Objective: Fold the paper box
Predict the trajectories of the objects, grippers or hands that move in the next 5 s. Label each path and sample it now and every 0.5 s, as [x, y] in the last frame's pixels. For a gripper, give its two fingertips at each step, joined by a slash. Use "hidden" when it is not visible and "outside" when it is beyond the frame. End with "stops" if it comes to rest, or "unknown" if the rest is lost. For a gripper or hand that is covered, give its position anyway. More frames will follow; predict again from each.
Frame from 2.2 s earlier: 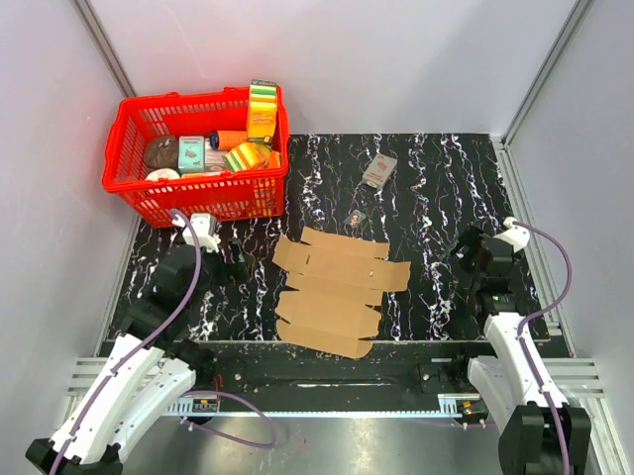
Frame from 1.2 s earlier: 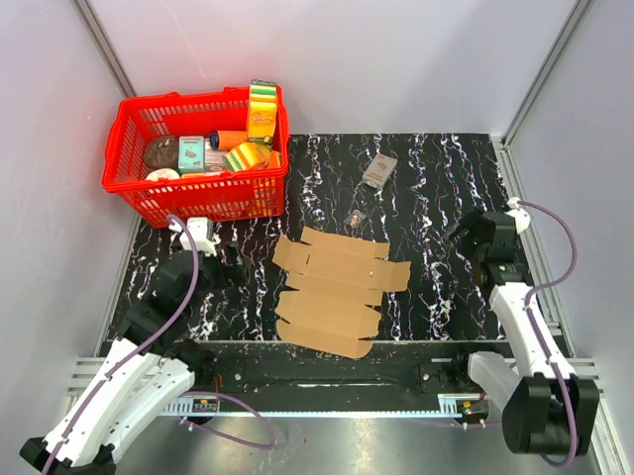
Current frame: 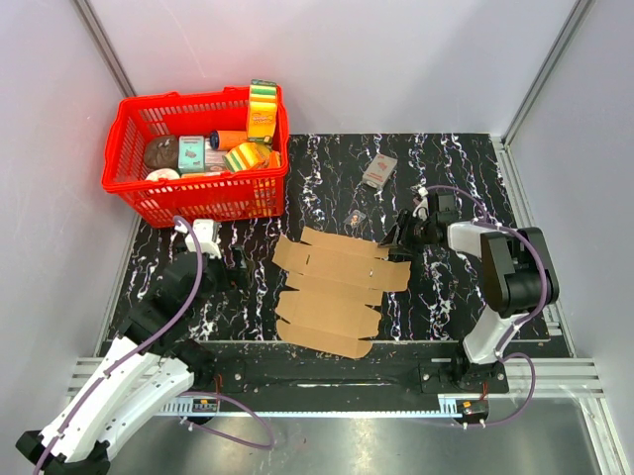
left gripper: [238, 249]/[244, 285] [257, 247]/[254, 279] [275, 244]/[263, 272] [296, 244]/[279, 268] [297, 239]/[278, 257] [301, 241]/[282, 255] [301, 240]/[284, 253] [303, 238]/[286, 249] [302, 238]/[293, 245] [300, 241]/[294, 246] [298, 241]/[294, 246]
right gripper: [380, 244]/[394, 254] [379, 245]/[391, 253] [377, 245]/[388, 252] [378, 244]/[387, 250] [376, 247]/[385, 253] [374, 248]/[384, 254] [372, 248]/[382, 254] [371, 249]/[381, 255] [371, 250]/[380, 256] [372, 242]/[388, 252] [367, 225]/[386, 235]

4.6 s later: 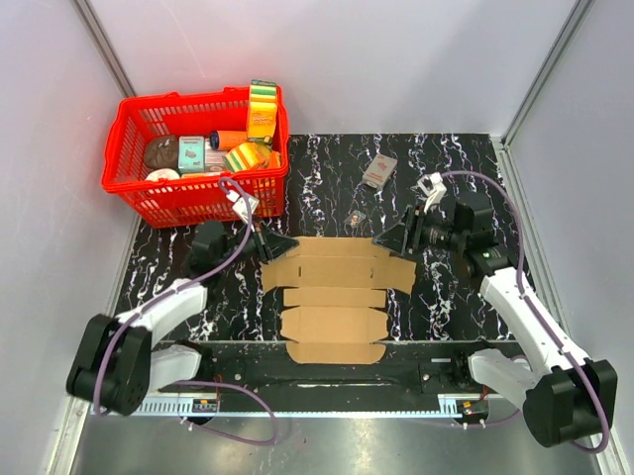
brown cardboard box blank: [337, 295] [332, 294] [332, 293] [331, 290] [330, 287] [326, 286] [326, 287] [325, 290] [322, 287] [333, 283] [343, 278]
left gripper: [299, 241]/[294, 246] [297, 241]/[293, 246] [298, 239]/[294, 243] [299, 235]/[295, 240] [301, 232]/[296, 236] [300, 229]/[295, 234] [301, 229]/[296, 234] [302, 229]/[297, 233] [303, 228]/[296, 233] [298, 228]/[287, 238] [294, 228]/[278, 242]
right gripper: [372, 239]/[390, 251] [365, 219]/[384, 229] [351, 227]/[377, 236] [346, 232]/[370, 239] [341, 237]/[364, 241] [337, 241]/[355, 242] [336, 243]/[350, 244] [334, 246]/[348, 247] [336, 244]/[347, 248] [348, 242]/[358, 249] [360, 240]/[369, 249]

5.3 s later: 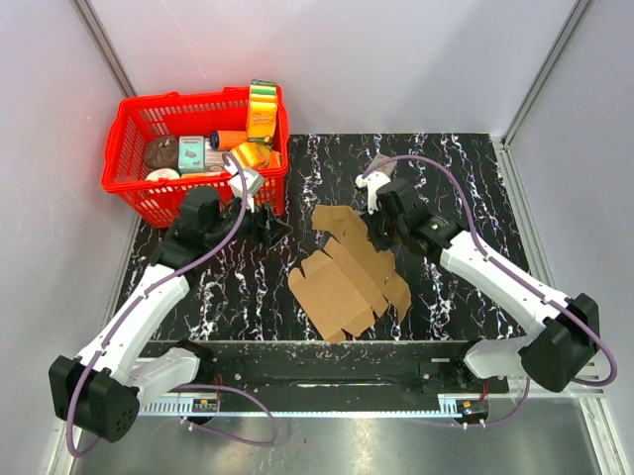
brown cardboard box blank: [350, 275] [346, 269] [343, 290] [346, 302] [347, 303] [347, 303] [343, 297] [339, 288] [334, 280] [329, 272] [328, 270]
left gripper: [291, 228]/[271, 245] [290, 228]/[270, 246] [290, 228]/[270, 246] [299, 229]/[279, 242] [311, 237]/[287, 246] [315, 242]/[291, 248] [318, 236]/[297, 243] [322, 228]/[305, 237] [328, 219]/[315, 230] [335, 211]/[326, 223] [335, 210]/[327, 224]
right gripper: [369, 238]/[376, 249] [367, 238]/[376, 251] [356, 251]/[372, 262] [354, 259]/[373, 270] [354, 260]/[373, 271] [354, 260]/[373, 271] [353, 255]/[372, 267] [353, 249]/[369, 261] [352, 241]/[366, 254] [350, 234]/[361, 247] [350, 231]/[361, 246]

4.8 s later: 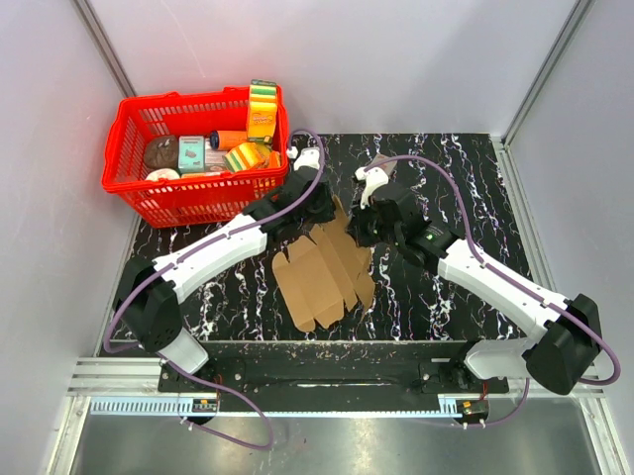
brown cardboard box blank: [324, 269] [337, 271] [350, 279] [350, 294] [352, 296] [352, 298] [352, 297] [352, 296] [350, 294] [343, 287] [337, 277]
left gripper: [336, 209]/[327, 222] [323, 219]/[319, 236] [287, 249]/[285, 273] [314, 267]/[297, 289] [306, 265]/[297, 296] [312, 263]/[313, 283] [312, 263]/[314, 280] [313, 265]/[315, 276] [313, 264]/[316, 274] [317, 260]/[318, 267] [327, 255]/[326, 265]
right gripper: [348, 231]/[359, 244] [355, 234]/[367, 250] [362, 244]/[379, 260] [357, 254]/[379, 266] [356, 255]/[380, 267] [355, 257]/[380, 269] [354, 257]/[380, 269] [354, 257]/[380, 269] [354, 255]/[378, 267] [346, 245]/[368, 257] [351, 237]/[364, 250]

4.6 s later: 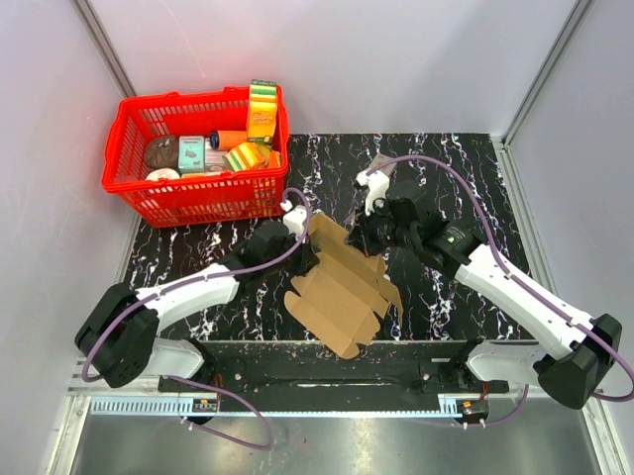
brown cardboard box blank: [341, 283] [336, 275] [334, 271] [338, 273] [346, 278] [353, 285] [350, 288] [347, 291] [350, 297] [348, 299] [344, 300]
left gripper: [317, 256]/[318, 264] [331, 254]/[328, 265] [331, 254]/[326, 269] [311, 257]/[302, 278] [280, 247]/[280, 272] [254, 236]/[262, 264] [268, 236]/[266, 260] [283, 236]/[270, 257] [290, 245]/[275, 263] [296, 247]/[278, 264] [302, 247]/[281, 263]
right gripper: [346, 241]/[367, 255] [352, 235]/[363, 247] [357, 232]/[363, 245] [357, 235]/[368, 250] [359, 243]/[373, 258] [363, 252]/[378, 266] [363, 262]/[374, 273] [363, 272]/[370, 280] [366, 279]/[373, 287] [363, 280]/[371, 287] [359, 278]/[366, 286]

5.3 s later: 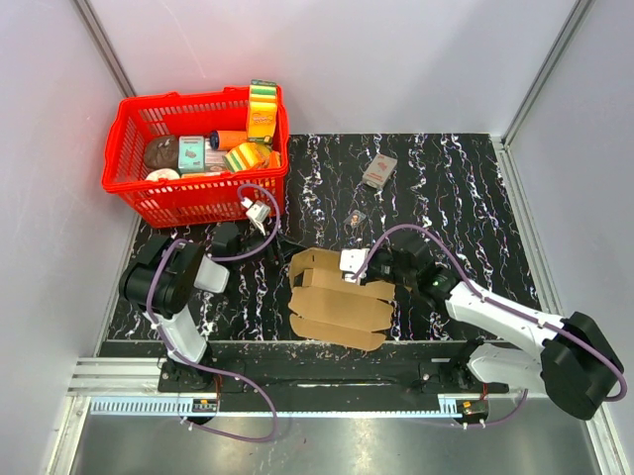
left gripper: [306, 248]/[282, 263] [302, 250]/[282, 267] [303, 253]/[283, 272] [304, 263]/[285, 279] [307, 275]/[288, 287] [310, 278]/[289, 289] [312, 276]/[291, 288] [315, 272]/[294, 285] [317, 273]/[296, 285] [316, 276]/[296, 288] [317, 271]/[296, 284]
right gripper: [355, 276]/[362, 284] [355, 278]/[362, 286] [355, 280]/[363, 288] [355, 281]/[362, 289] [354, 280]/[362, 288] [354, 282]/[362, 289] [353, 282]/[361, 289] [350, 284]/[358, 291] stops

